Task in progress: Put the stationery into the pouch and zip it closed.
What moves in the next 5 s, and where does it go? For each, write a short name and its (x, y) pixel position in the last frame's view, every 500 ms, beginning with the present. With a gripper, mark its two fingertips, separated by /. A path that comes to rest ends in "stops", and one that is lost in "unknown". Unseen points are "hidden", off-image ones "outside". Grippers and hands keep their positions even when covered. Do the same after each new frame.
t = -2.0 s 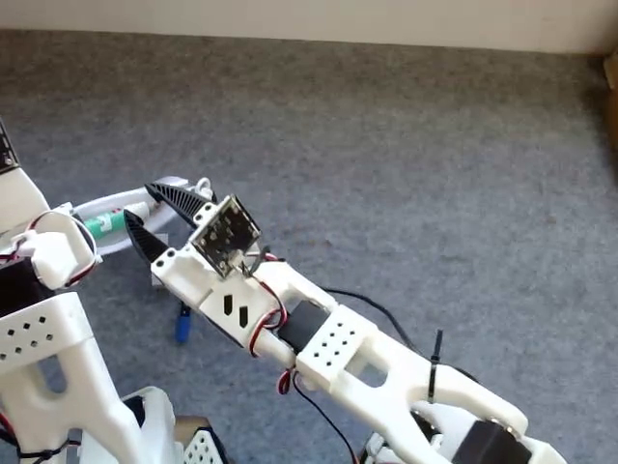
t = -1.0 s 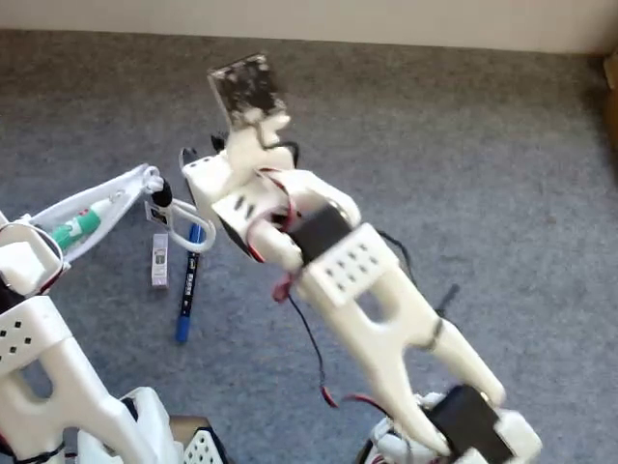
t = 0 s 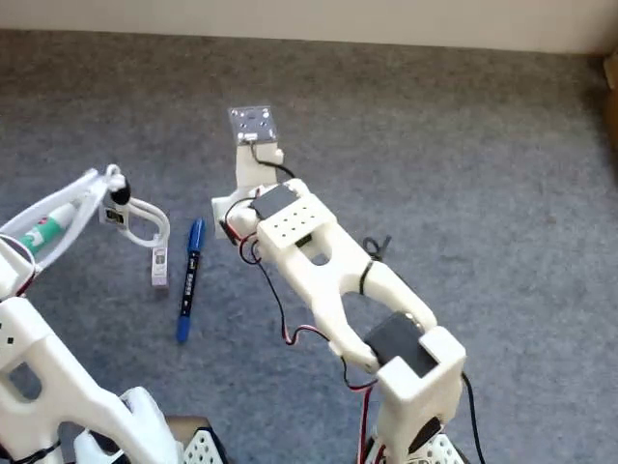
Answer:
translucent white zipper pouch: (48, 222) (19, 227) (19, 227) (19, 227) (19, 227) (19, 227) (19, 227) (23, 225) (39, 217) (82, 202) (93, 202)
green and white glue stick: (44, 231) (12, 242) (12, 242) (12, 242) (12, 242) (12, 242) (12, 242) (15, 240) (29, 233) (71, 214) (81, 210)
blue and black marker: (189, 280) (189, 280) (185, 279) (186, 280) (186, 280) (200, 283) (235, 289) (249, 290) (254, 285) (251, 284) (251, 291)
left gripper: (0, 246)/(4, 249) outside outside outside outside outside outside outside outside (21, 216)/(29, 219) (33, 211)/(41, 215)
right gripper: (225, 220)/(256, 213) (189, 255)/(218, 248) (183, 261)/(209, 255) (182, 264)/(203, 259) (180, 267)/(197, 263) (190, 270)/(204, 265) (218, 273)/(230, 267) (231, 274)/(243, 267) (235, 267)/(247, 260) stops

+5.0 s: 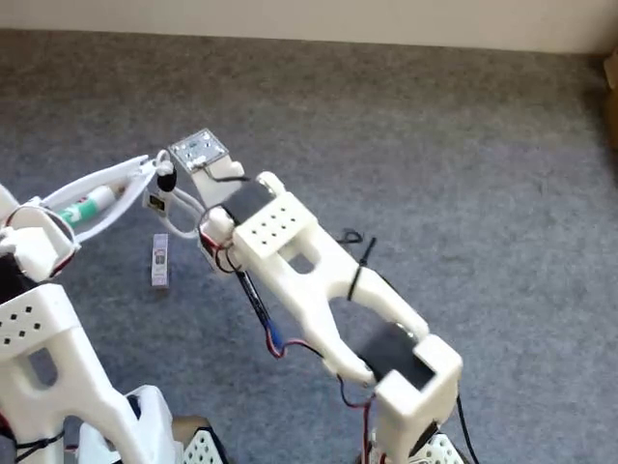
translucent white zipper pouch: (93, 202) (114, 198) (118, 200) (118, 200) (118, 200) (123, 201) (149, 205) (175, 210) (181, 211) stops
green and white glue stick: (81, 210) (101, 205) (103, 207) (103, 207) (103, 207) (108, 207) (134, 209) (159, 210) (164, 213) stops
blue and black marker: (251, 291) (246, 267) (242, 250) (238, 237) (228, 227) (209, 227) (217, 219) (225, 212) (208, 196) (184, 231) (179, 241)
left gripper: (33, 211)/(41, 215) (53, 204)/(61, 208) (57, 206)/(65, 210) (57, 206)/(65, 210) (57, 206)/(65, 210) (62, 206)/(70, 210) (87, 206)/(95, 209) (113, 206)/(120, 208) (118, 206)/(126, 208) stops
right gripper: (232, 263)/(244, 256) (228, 242)/(241, 236) (227, 230)/(241, 222) (225, 221)/(241, 212) (219, 217)/(237, 205) (202, 224)/(222, 209) (210, 217)/(233, 204) (219, 211)/(243, 199) (201, 190)/(223, 180) (176, 233)/(189, 220) (175, 250)/(187, 234)

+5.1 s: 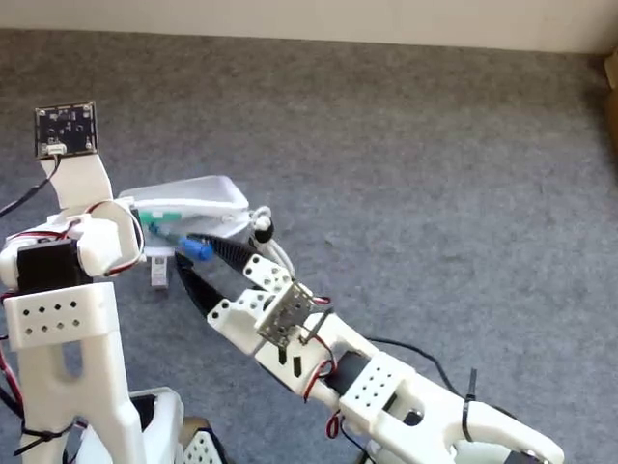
blue and black marker: (180, 241) (188, 233) (189, 237) (187, 232) (186, 229) (186, 229) (177, 226) (166, 222) stops
right gripper: (176, 251)/(188, 235) (174, 255)/(200, 219) (178, 263)/(206, 224) (187, 274)/(214, 233) (200, 271)/(220, 237) (216, 248)/(225, 233) (210, 234)/(216, 228) (198, 227)/(205, 223) (199, 233)/(205, 228) (191, 233)/(198, 228) (195, 240)/(202, 235)

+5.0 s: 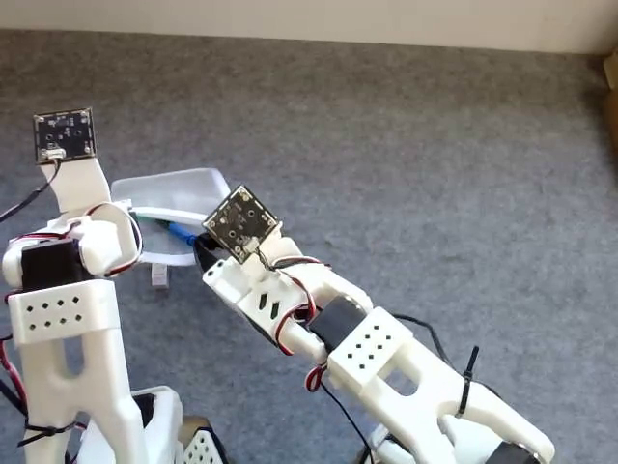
translucent white zipper pouch: (172, 213) (170, 211) (173, 209) (134, 216) (94, 223) (60, 228) (37, 234) (24, 237) (36, 233) (77, 210) (121, 211)
green and white glue stick: (155, 208) (155, 205) (158, 204) (116, 213) (72, 217) (36, 216) (15, 220) (4, 223) (10, 221) (58, 198) (107, 197)
blue and black marker: (164, 224) (165, 221) (165, 217) (123, 222) (82, 229) (51, 239) (27, 245) (15, 251) (24, 245) (72, 217) (116, 217)
left gripper: (117, 210)/(125, 212) (118, 212)/(126, 214) (117, 212)/(125, 214) (73, 220)/(81, 223) (34, 238)/(42, 241) (14, 257)/(21, 259) outside outside outside (35, 242)/(43, 240) (66, 238)/(74, 237)
right gripper: (195, 240)/(202, 235) (192, 243)/(199, 238) (210, 241)/(217, 236) (204, 264)/(211, 259) (194, 278)/(205, 271) (177, 278)/(196, 267) (159, 276)/(182, 266) (150, 276)/(175, 265) (172, 273)/(190, 264) (212, 243)/(228, 235) (250, 236)/(266, 229)

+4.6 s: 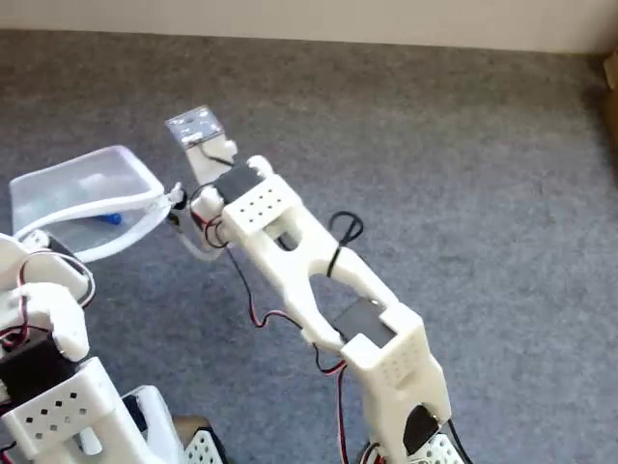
translucent white zipper pouch: (87, 205) (130, 213) (161, 216) (180, 215) (182, 212) (182, 212) (182, 212) (160, 211) (136, 212) stops
green and white glue stick: (70, 192) (116, 199) (149, 202) (168, 203) (169, 199) (169, 199) (169, 199) (151, 197) (121, 199) stops
blue and black marker: (83, 211) (124, 218) (153, 221) (171, 221) (172, 219) (172, 219) (172, 219) (152, 219) (129, 220) stops
small lilac eraser: hidden (282, 235) (288, 240) (295, 247) (295, 249) hidden (308, 276) (308, 276) (308, 276) (307, 276) hidden
left gripper: (35, 242)/(43, 240) (73, 238)/(82, 236) (102, 231)/(110, 231) (119, 223)/(127, 224) (119, 217)/(127, 218) (119, 217)/(127, 218) (119, 217)/(127, 218) (96, 218)/(103, 219) (72, 222)/(80, 223) stops
right gripper: (220, 236)/(237, 228) (257, 237)/(274, 229) (279, 242)/(295, 235) (287, 250)/(303, 243) (287, 256)/(303, 249) (293, 273)/(309, 266) (297, 274)/(314, 267) (297, 274)/(314, 267) (293, 275)/(317, 265) (285, 269)/(313, 257) (286, 263)/(314, 252)

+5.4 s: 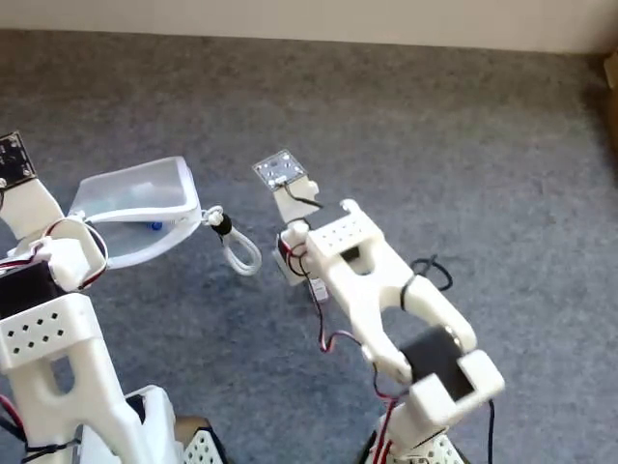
translucent white zipper pouch: (135, 212) (135, 212) (135, 212) (135, 212) (135, 212) (135, 212) (135, 212) (135, 212) (137, 210) (151, 209) (158, 210)
green and white glue stick: (121, 198) (121, 198) (121, 198) (121, 198) (121, 198) (121, 198) (121, 198) (121, 198) (123, 197) (136, 196) (144, 198)
blue and black marker: (128, 219) (128, 219) (128, 219) (128, 219) (128, 219) (128, 219) (128, 219) (128, 219) (132, 218) (146, 215) (153, 216)
small lilac eraser: (311, 276) (311, 278) (312, 275) hidden (290, 263) (289, 260) (287, 255) (288, 253) (290, 246) stops
left gripper: (72, 222)/(80, 223) (72, 222)/(80, 223) (72, 222)/(80, 223) (72, 222)/(80, 223) (72, 222)/(80, 223) (72, 222)/(80, 223) (72, 222)/(80, 223) (72, 222)/(80, 223) (78, 220)/(86, 221) (99, 219)/(106, 220) (105, 220)/(113, 221)
right gripper: (294, 275)/(322, 264) (298, 275)/(318, 267) (300, 272)/(317, 264) (286, 268)/(302, 261) (275, 259)/(293, 252) (270, 252)/(291, 244) (269, 247)/(291, 238) (271, 248)/(295, 236) (274, 241)/(296, 227) (277, 241)/(300, 227) (280, 241)/(303, 228)

